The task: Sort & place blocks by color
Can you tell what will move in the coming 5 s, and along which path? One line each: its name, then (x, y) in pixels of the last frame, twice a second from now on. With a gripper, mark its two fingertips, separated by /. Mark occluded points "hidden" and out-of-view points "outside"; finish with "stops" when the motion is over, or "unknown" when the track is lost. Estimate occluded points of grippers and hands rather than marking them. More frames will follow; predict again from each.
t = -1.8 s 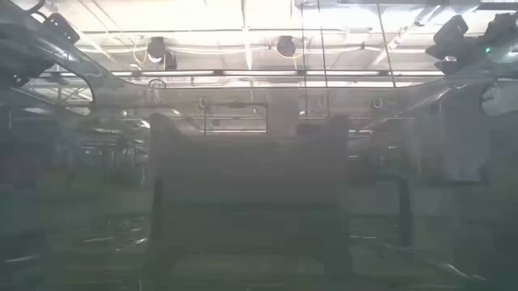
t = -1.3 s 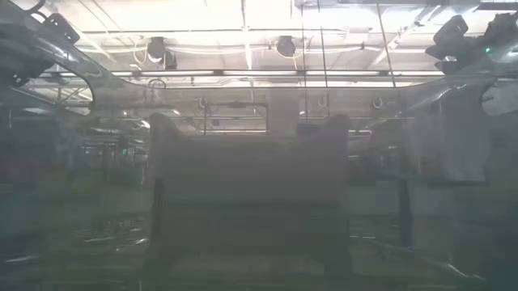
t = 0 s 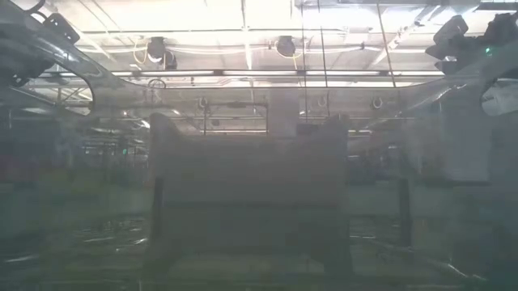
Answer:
robot's right gripper: (423, 59)/(432, 71) (423, 59)/(432, 71) (423, 59)/(432, 71) (425, 56)/(431, 71) (426, 55)/(427, 72) (405, 52)/(404, 71) (410, 31)/(405, 50) (410, 31)/(405, 50) (408, 16)/(405, 35) (378, 44)/(383, 59) (375, 97)/(386, 105)

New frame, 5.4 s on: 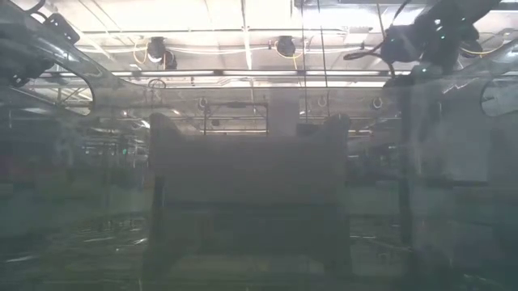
robot's right gripper: (403, 138)/(417, 140) (395, 156)/(412, 158) (396, 179)/(410, 175) (395, 186)/(406, 182) (393, 175)/(400, 176) (430, 78)/(428, 95) outside outside outside outside outside

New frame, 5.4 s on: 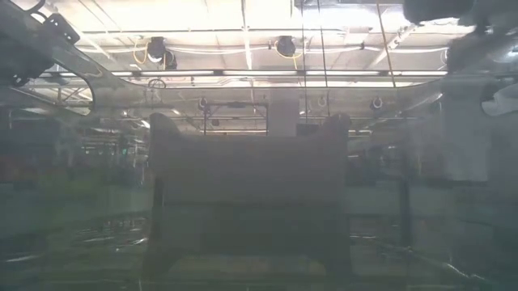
robot's left gripper: (56, 53)/(72, 40) (92, 41)/(90, 17) (106, 38)/(96, 10) (98, 0)/outside outside outside (147, 20)/outside (176, 18)/outside (118, 115)/(133, 91) (83, 164)/(108, 156) (70, 198)/(95, 200)
robot's right gripper: (493, 1)/(469, 69) (420, 56)/(415, 99) (398, 77)/(392, 110) (391, 72)/(390, 108) (361, 47)/(357, 86) (324, 62)/(327, 92) (315, 71)/(320, 98) (307, 80)/(314, 104) (307, 82)/(314, 105) (309, 84)/(314, 105) (319, 101)/(324, 121)

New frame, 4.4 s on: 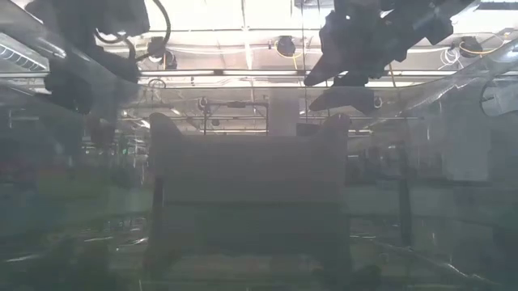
green block: hidden hidden hidden (168, 129) (214, 34) (221, 60) (227, 86) (236, 89) (239, 89) (243, 86) (253, 99)
robot's left gripper: (80, 157)/(104, 148) (70, 195)/(96, 196) (80, 198)/(93, 198) (156, 129)/(169, 120) (218, 44)/(223, 29) (219, 70)/(226, 58) (232, 90)/(239, 78) (240, 91)/(247, 78) (240, 90)/(249, 73) (240, 91)/(249, 75) (241, 87)/(251, 68)
robot's right gripper: (308, 83)/(313, 105) (315, 94)/(319, 114) (320, 115)/(330, 134) (285, 36)/(288, 64) (274, 21)/(280, 50) (242, 41)/(255, 68) (230, 75)/(246, 100) (233, 81)/(244, 97) (238, 90)/(240, 93) (251, 93)/(252, 95) (252, 100)/(254, 103)

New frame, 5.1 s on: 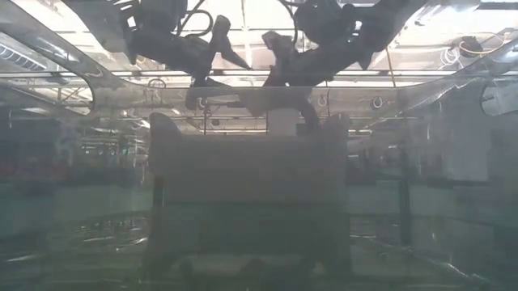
pink block: hidden hidden hidden hidden hidden hidden hidden hidden (211, 97) (223, 84) (239, 88)
robot's left gripper: (242, 91)/(253, 68) (238, 97)/(253, 69) (206, 139)/(227, 123) (179, 153)/(203, 146) (156, 163)/(180, 160) (150, 177)/(173, 179) (152, 186)/(161, 187) (169, 151)/(178, 148) (219, 95)/(226, 87) (215, 95)/(219, 88) (244, 90)/(248, 86)
robot's right gripper: (253, 101)/(255, 104) (270, 117)/(272, 118) (266, 121)/(275, 128) (263, 116)/(274, 126) (263, 116)/(273, 126) (263, 117)/(274, 126) (264, 117)/(275, 127) (254, 102)/(262, 118) (233, 60)/(238, 82) (227, 67)/(237, 95) (228, 70)/(240, 99)

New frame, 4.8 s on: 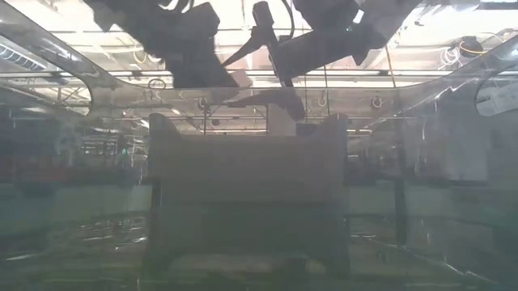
pink block: (234, 85) (246, 93) (258, 102) (268, 68) (279, 101) hidden hidden hidden hidden hidden hidden
robot's left gripper: (234, 93)/(238, 87) (243, 92)/(247, 88) (240, 94)/(252, 80) (202, 124)/(215, 121) (185, 134)/(199, 132) (152, 143)/(173, 137) (45, 140)/(84, 144) (17, 162)/(63, 166) (13, 193)/(60, 194) (38, 189)/(58, 190) (129, 116)/(143, 111)
robot's right gripper: (226, 66)/(240, 99) (234, 86)/(241, 100) (247, 99)/(254, 111) (254, 50)/(261, 66) (263, 56)/(274, 79) (256, 48)/(268, 78) (253, 40)/(266, 76) (253, 40)/(266, 76) (253, 40)/(266, 76) (252, 40)/(266, 76) (243, 22)/(258, 63)

